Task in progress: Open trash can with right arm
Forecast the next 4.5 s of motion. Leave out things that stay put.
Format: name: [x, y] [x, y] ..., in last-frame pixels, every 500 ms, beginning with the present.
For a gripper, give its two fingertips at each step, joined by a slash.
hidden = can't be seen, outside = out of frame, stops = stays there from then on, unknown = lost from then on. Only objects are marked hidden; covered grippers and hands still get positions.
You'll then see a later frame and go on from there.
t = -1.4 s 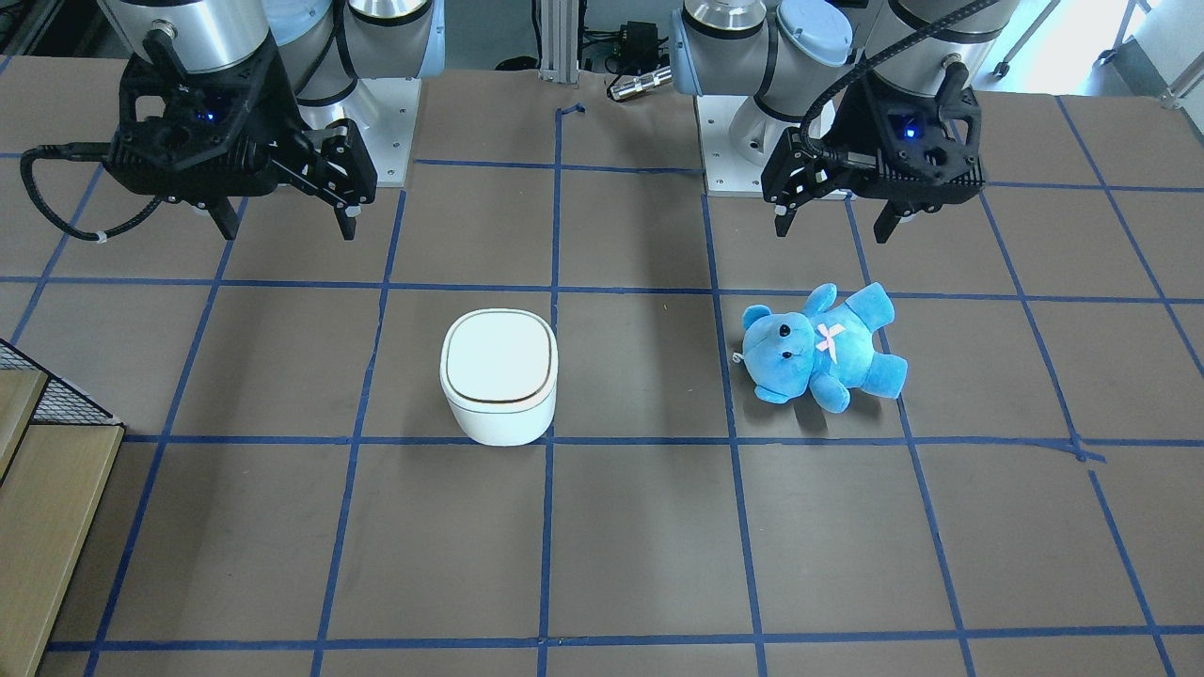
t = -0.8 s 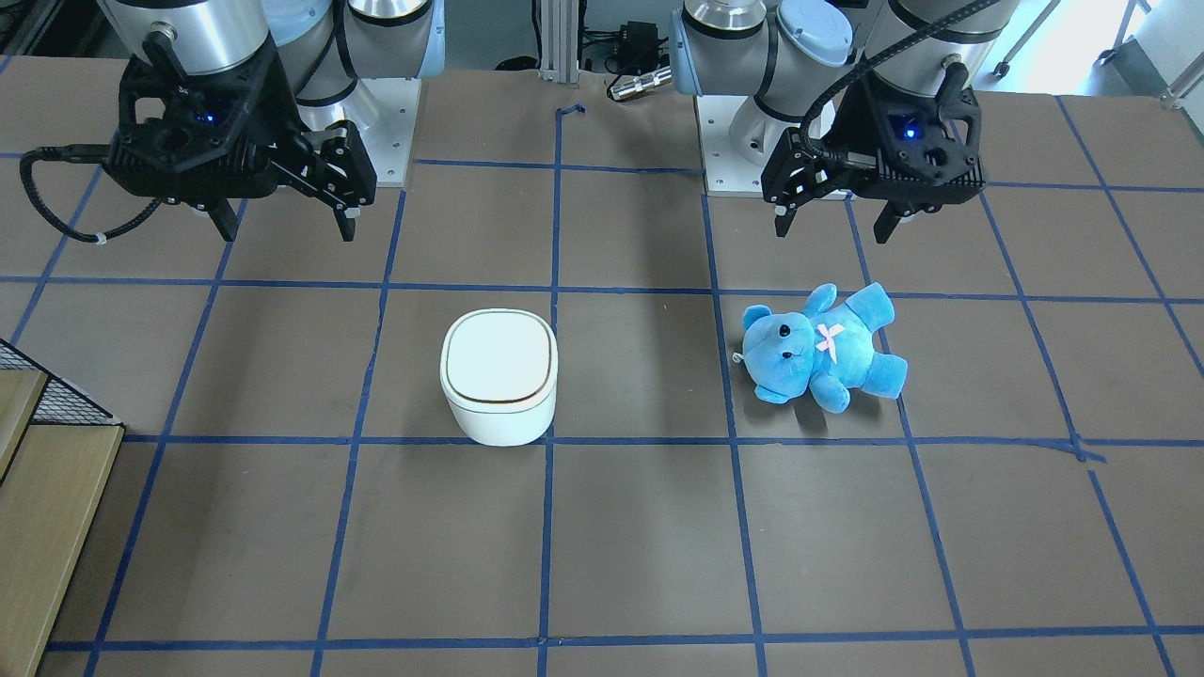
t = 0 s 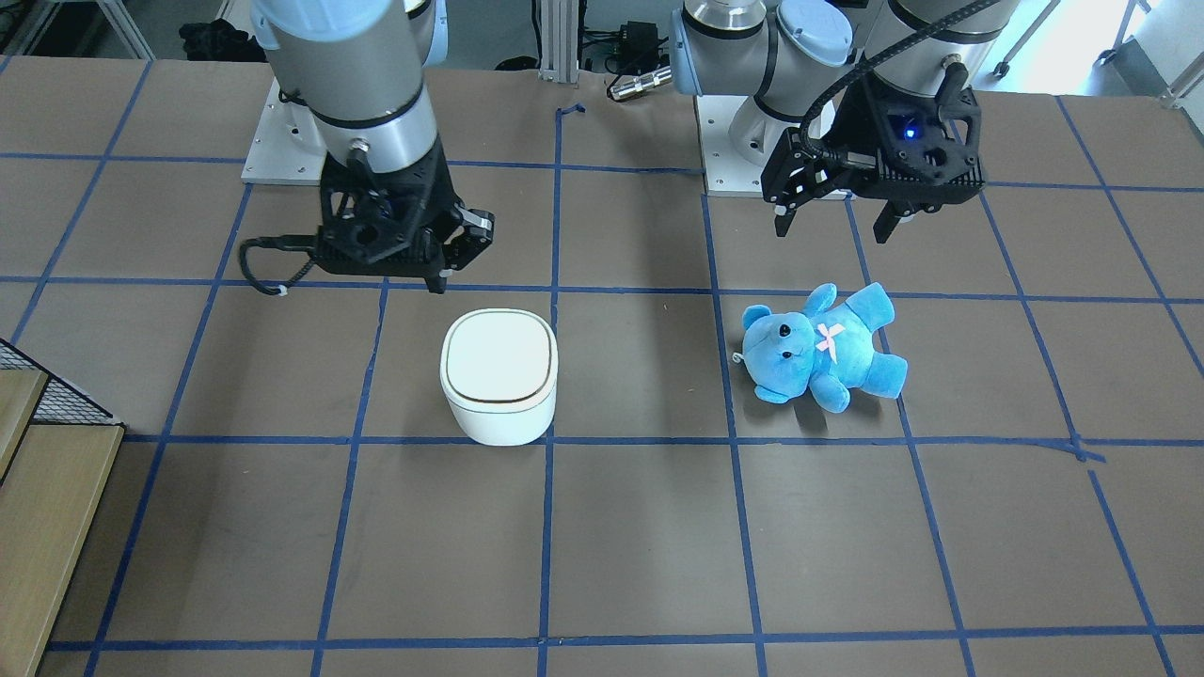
white trash can lid: [499, 354] [499, 354] [499, 354] [502, 350] [510, 344] [517, 338] stops
left gripper: [433, 292]/[440, 292] [442, 316]/[451, 316] [452, 340]/[461, 340] [421, 336]/[448, 337] [350, 304]/[412, 308] [279, 272]/[376, 279] [237, 251]/[354, 260] [233, 245]/[349, 253] [228, 239]/[345, 247] [226, 235]/[342, 243]

